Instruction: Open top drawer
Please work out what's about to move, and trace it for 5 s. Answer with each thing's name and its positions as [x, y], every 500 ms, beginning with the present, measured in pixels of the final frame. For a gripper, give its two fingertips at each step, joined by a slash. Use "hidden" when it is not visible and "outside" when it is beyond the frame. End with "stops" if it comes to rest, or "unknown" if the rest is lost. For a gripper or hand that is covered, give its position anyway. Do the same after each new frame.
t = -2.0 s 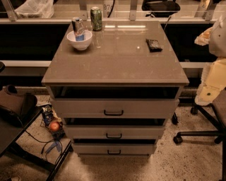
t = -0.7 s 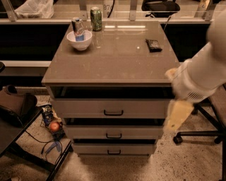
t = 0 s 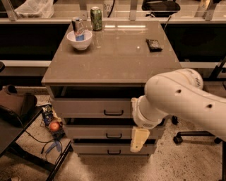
grey top drawer: [115, 103] [115, 103] [115, 103] [115, 103] [115, 103] [115, 103] [115, 103] [114, 108] [114, 110] [114, 112] [114, 114]
robot gripper with yellow fingers: [133, 100]/[134, 151] [130, 101]/[133, 151] [127, 101]/[129, 151] [123, 102]/[125, 152] [120, 104]/[122, 152] [117, 105]/[119, 150] [115, 107]/[115, 142] [115, 119]/[115, 131] [115, 125]/[115, 130] [117, 129]/[117, 134] [117, 133]/[117, 138]

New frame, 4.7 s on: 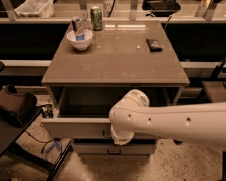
robot gripper with yellow fingers: [117, 132]/[117, 136] [118, 134]/[118, 139] [119, 134]/[119, 139] [120, 133]/[120, 138] [121, 132]/[122, 136] [128, 116]/[129, 121] [135, 100]/[136, 105] [134, 104]/[135, 108] [133, 107]/[134, 111] [132, 109]/[133, 113] [132, 116]/[133, 120]

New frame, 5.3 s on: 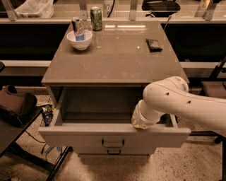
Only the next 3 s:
grey top drawer: [114, 118] [114, 123] [114, 128] [114, 134] [114, 137] [114, 139] [114, 145]
robot gripper with yellow fingers: [133, 121]/[134, 126] [135, 127]/[136, 132] [139, 137]/[141, 142] [144, 150]/[146, 155] [145, 154]/[147, 159] [146, 147]/[149, 165] [148, 129]/[154, 180]

